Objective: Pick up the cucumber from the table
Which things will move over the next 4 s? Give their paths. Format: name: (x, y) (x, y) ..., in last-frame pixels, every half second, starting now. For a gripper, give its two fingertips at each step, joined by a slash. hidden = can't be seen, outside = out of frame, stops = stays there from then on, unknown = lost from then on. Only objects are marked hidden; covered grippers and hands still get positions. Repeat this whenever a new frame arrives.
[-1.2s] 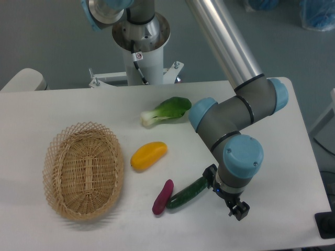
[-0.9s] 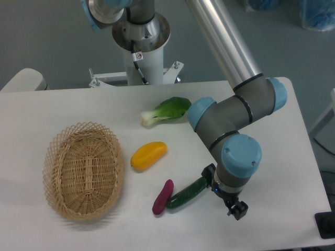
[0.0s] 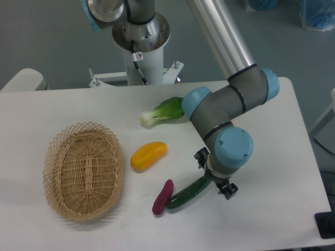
dark green cucumber: (188, 192) (188, 192) (188, 193) (189, 195) (198, 196) (205, 199) (204, 207) (201, 207) (199, 206)
gripper: (220, 190)/(202, 166) (219, 191)/(201, 168) (210, 186)/(197, 171) (204, 181)/(203, 180) (214, 177)/(212, 176) (226, 184)/(225, 182) (222, 193)/(221, 192) (220, 194)/(218, 192) (220, 194)/(217, 192)

